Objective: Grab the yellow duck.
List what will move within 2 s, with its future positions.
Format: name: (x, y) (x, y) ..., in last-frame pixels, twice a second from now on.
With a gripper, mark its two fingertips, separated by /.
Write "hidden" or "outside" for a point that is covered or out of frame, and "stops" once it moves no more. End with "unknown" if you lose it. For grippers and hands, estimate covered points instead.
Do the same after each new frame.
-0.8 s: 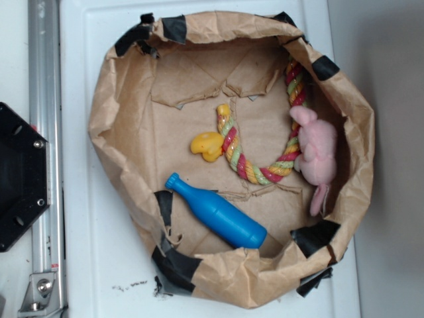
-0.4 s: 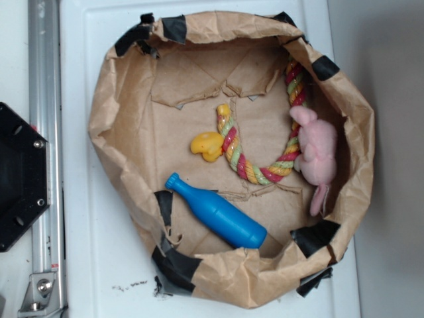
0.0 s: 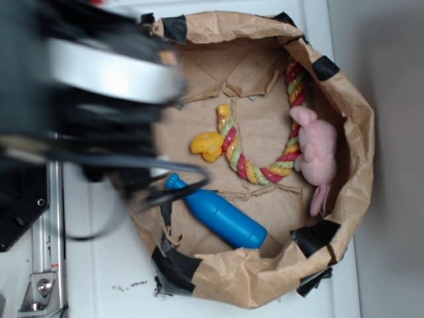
blue plastic bottle: (221, 214) (221, 214) (217, 232) (216, 238) (216, 237)
black robot gripper: (129, 162)/(136, 93) (186, 157)/(188, 98) (206, 165)/(208, 113) (210, 169)/(212, 133) (200, 156)/(202, 123)

